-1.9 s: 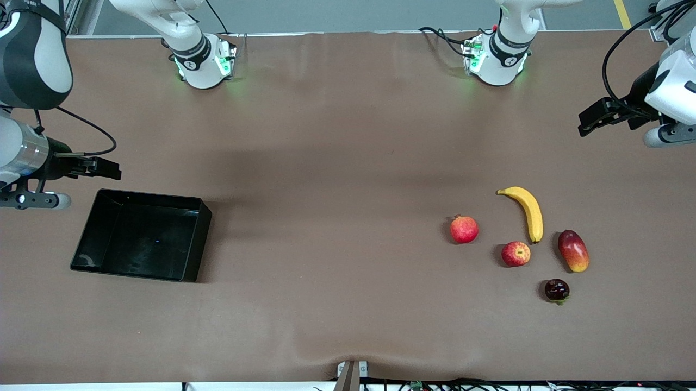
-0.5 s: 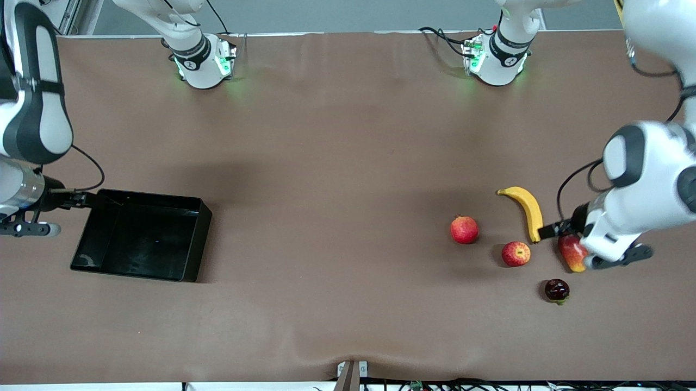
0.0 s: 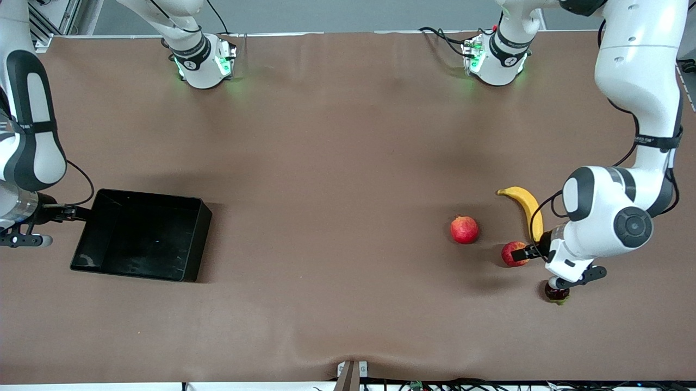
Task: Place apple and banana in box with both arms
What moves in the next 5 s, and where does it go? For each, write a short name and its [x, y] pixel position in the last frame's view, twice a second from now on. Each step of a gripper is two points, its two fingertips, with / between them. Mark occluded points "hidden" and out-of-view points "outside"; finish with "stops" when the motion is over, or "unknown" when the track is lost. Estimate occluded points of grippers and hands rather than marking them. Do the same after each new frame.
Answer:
black box: [142, 235] [142, 235] [143, 234] [144, 234] [171, 231] [232, 223] [275, 210] [309, 200] [343, 191] [358, 189] [360, 194]
red apple: [515, 254] [515, 254] [514, 254] [513, 254] [513, 254] [521, 259] [532, 243] [492, 218] [445, 193] [401, 174] hidden
robot's left gripper: [515, 256]/[544, 248] [510, 254]/[539, 247] [511, 256]/[539, 248] [504, 259]/[532, 252] [505, 259]/[525, 254] [510, 266]/[531, 260] [521, 251]/[545, 246] [498, 221]/[524, 215] [437, 196]/[462, 188] [390, 182]/[412, 173] [378, 193]/[398, 184]
robot's right gripper: [61, 219]/[93, 219] [79, 223]/[107, 224] [96, 223]/[102, 224] [97, 227]/[98, 227] [115, 230]/[117, 230] [180, 221]/[181, 221] [220, 210]/[222, 209] [253, 194]/[255, 194] [290, 179]/[291, 179] [307, 172]/[310, 172] [295, 174]/[314, 178]

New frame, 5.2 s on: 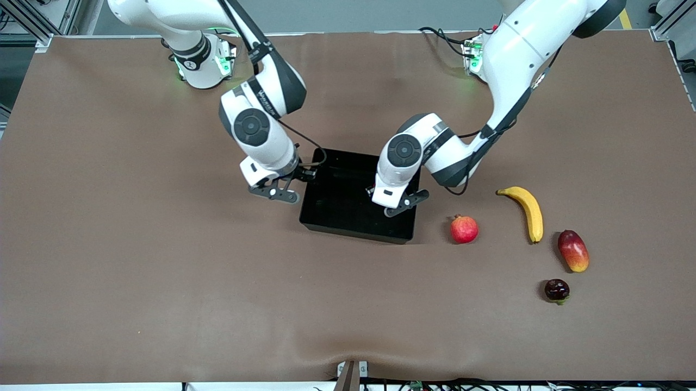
yellow banana: [527, 211] [527, 211] [527, 211] [527, 211] [527, 211] [527, 211] [524, 212] [499, 215] [431, 209] [382, 203] [355, 200]
robot's left gripper: [375, 195]/[394, 185] [371, 200]/[395, 187] [404, 210]/[432, 193] [498, 223]/[529, 209] [515, 217]/[542, 206] [525, 216]/[550, 206] [527, 220]/[538, 217] [500, 221]/[513, 218] [422, 211]/[435, 210] [374, 210]/[387, 208] [352, 206]/[364, 206]
robot's right gripper: [287, 177]/[313, 183] [259, 194]/[289, 199] [217, 207]/[247, 208] [161, 197]/[192, 198] [108, 166]/[143, 167] [49, 133]/[91, 136] [38, 129]/[81, 132] [32, 128]/[76, 132] stops

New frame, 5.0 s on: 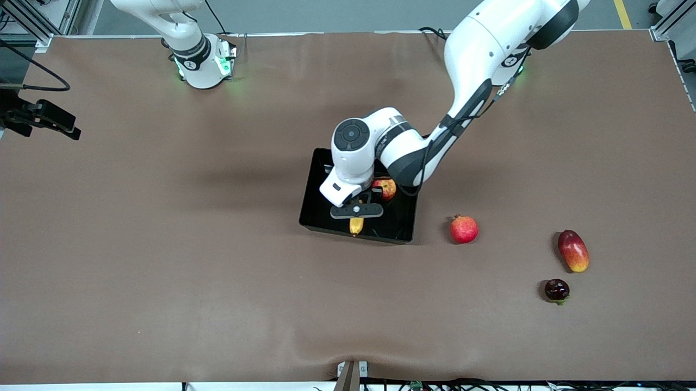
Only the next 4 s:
robot's left gripper: [351, 206]/[363, 206] [341, 201]/[353, 202] [338, 198]/[352, 199] [371, 222]/[404, 219] [537, 206]/[581, 196] [594, 161]/[642, 156] [592, 113]/[640, 110] [596, 102]/[645, 98] [593, 102]/[642, 98]
robot's right gripper: [32, 133]/[77, 136] [39, 133]/[86, 135] [36, 133]/[83, 135] [36, 133]/[83, 136] [35, 133]/[82, 136] [36, 133]/[83, 136] [27, 133]/[74, 136] [14, 131]/[60, 136] [15, 131]/[62, 136]

